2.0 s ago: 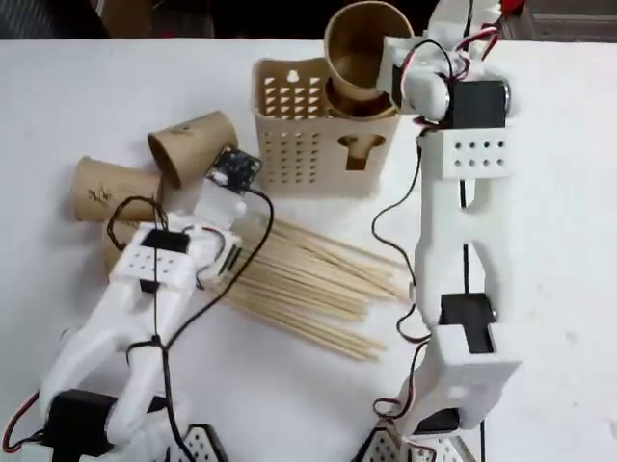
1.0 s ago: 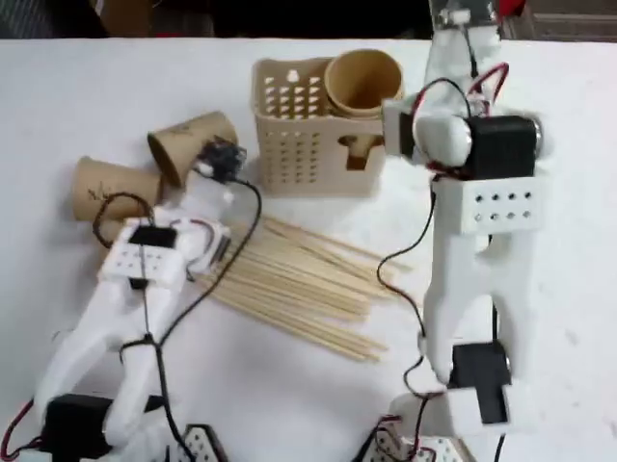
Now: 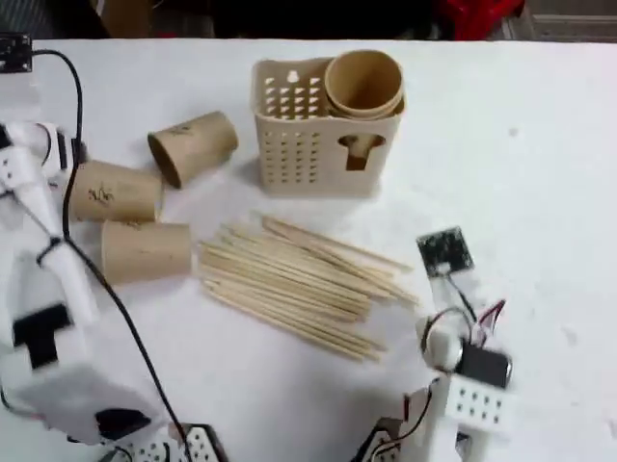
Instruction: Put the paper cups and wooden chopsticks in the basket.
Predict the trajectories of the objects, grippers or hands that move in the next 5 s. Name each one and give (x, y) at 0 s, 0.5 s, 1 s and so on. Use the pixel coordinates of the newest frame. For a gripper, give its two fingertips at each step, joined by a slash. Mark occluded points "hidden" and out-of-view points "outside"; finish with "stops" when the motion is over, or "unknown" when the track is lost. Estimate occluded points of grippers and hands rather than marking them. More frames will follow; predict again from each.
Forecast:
brown paper cup: (147, 252) (147, 252) (147, 254) (148, 270) (156, 299) (155, 306) (157, 307) (162, 305) hidden hidden hidden
brown paper cup: (118, 192) (119, 193) (129, 196) (137, 198) (126, 195) (126, 195) (126, 195) (126, 195) (127, 195) (128, 194) hidden
left gripper: (56, 171)/(83, 163) (64, 180)/(103, 165) (98, 185)/(142, 173) (110, 170)/(133, 165) (98, 152)/(120, 151) (76, 204)/(96, 210) (86, 252)/(120, 256) (118, 297)/(176, 295) (148, 289)/(186, 289) (179, 280)/(195, 284) (171, 202)/(184, 209)
right gripper: (443, 329)/(424, 332) (445, 347)/(432, 347) stops

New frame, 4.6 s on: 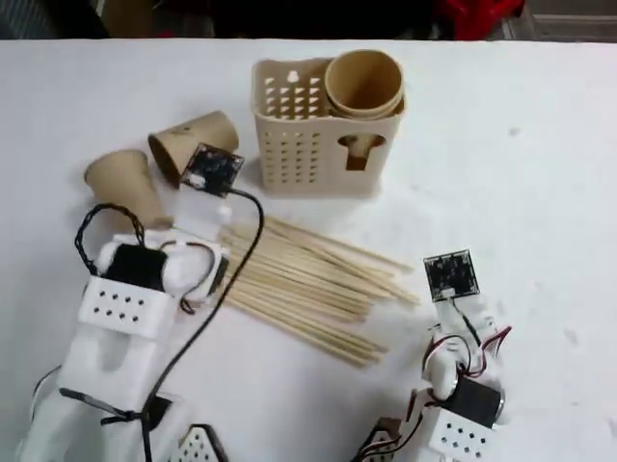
brown paper cup: hidden hidden (172, 74) (277, 68) (361, 64) (365, 68) (368, 71) (364, 80) (362, 87) stops
left gripper: (185, 278)/(197, 283) (167, 184)/(181, 190) (174, 105)/(189, 113) (284, 90)/(298, 99) (373, 79)/(385, 89) (376, 82)/(389, 93) (379, 85)/(392, 96) (366, 70)/(397, 91) (357, 74)/(397, 100) (259, 95)/(295, 112) (97, 115)/(128, 118)

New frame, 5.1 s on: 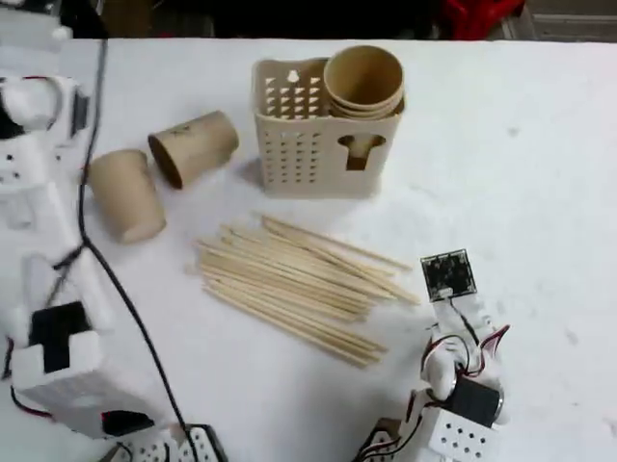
brown paper cup: (126, 195) (126, 195) (126, 195) (100, 214) (70, 235) (42, 257) (34, 292) (27, 313) (28, 314) (27, 338) (26, 338)
left gripper: (54, 120)/(83, 119) (62, 147)/(100, 144) (84, 162)/(123, 175) (60, 177)/(101, 177) (28, 192)/(72, 175) (0, 219)/(28, 188) (7, 272)/(58, 247) (34, 294)/(80, 279) (38, 282)/(57, 268) (0, 290)/(26, 244) (1, 311)/(43, 270)

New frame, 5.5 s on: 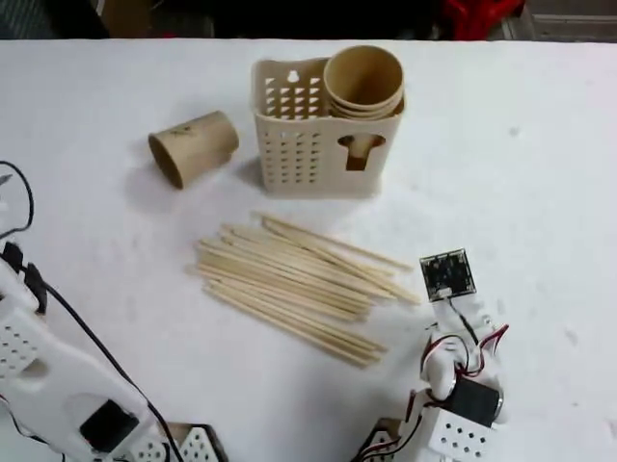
brown paper cup: (19, 338) (12, 277) (126, 101) (269, 24) (343, 32) (358, 36) hidden hidden (363, 83) stops
left gripper: (21, 321)/(44, 311) (22, 260)/(41, 250) (147, 107)/(165, 109) (290, 39)/(307, 48) (361, 44)/(376, 54) (371, 46)/(399, 59) (346, 54)/(392, 71) (286, 74)/(330, 90) (226, 94)/(267, 109) (85, 140)/(115, 140) (111, 165)/(130, 171)

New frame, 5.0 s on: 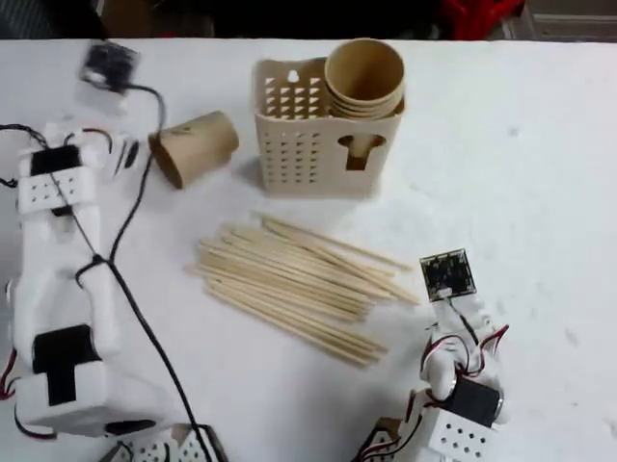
brown paper cup: (194, 148) (194, 148) (212, 142) (216, 141) (226, 139) (276, 117) (327, 96) (356, 84) (354, 89) stops
left gripper: (111, 165)/(130, 171) (140, 144)/(160, 161) (174, 135)/(189, 152) (192, 130)/(203, 145) (208, 124)/(217, 135) (255, 104)/(264, 115) (302, 84)/(311, 95) (328, 74)/(338, 86) (325, 79)/(336, 90) (323, 81)/(335, 92) (324, 75)/(337, 89)

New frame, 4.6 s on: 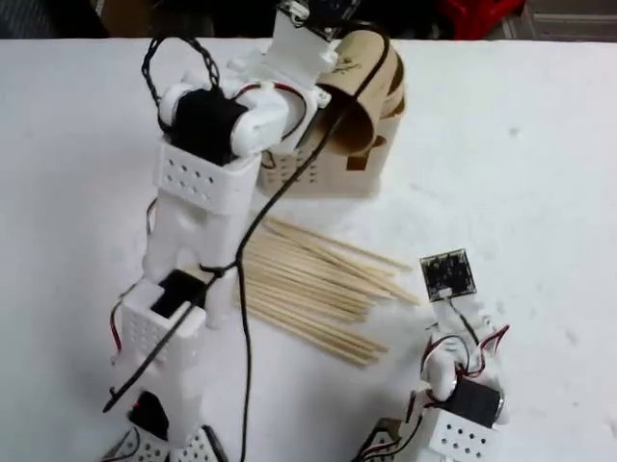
brown paper cup: (362, 94) (362, 94) (362, 94) (362, 94) (362, 94) (362, 94) (362, 94) (359, 112) (361, 101) stops
brown paper cup: (362, 89) (362, 89) (362, 89) (362, 89) (362, 89) (362, 89) (362, 89) (359, 107) (361, 96) stops
brown paper cup: (363, 83) (363, 83) (363, 83) (363, 83) (363, 83) (363, 83) (363, 84) (360, 102) (362, 91) stops
brown paper cup: (355, 92) (358, 91) (362, 69) (366, 66) (367, 64) (361, 63) (362, 79) (360, 97) (362, 86) stops
left gripper: (323, 81)/(335, 92) (324, 74)/(337, 89) (321, 49)/(338, 61) (326, 44)/(343, 56) (333, 39)/(350, 51) (320, 41)/(337, 51) (323, 66)/(339, 76) (324, 85)/(344, 97) (241, 77)/(277, 86) (203, 93)/(244, 95) (221, 95)/(264, 101)

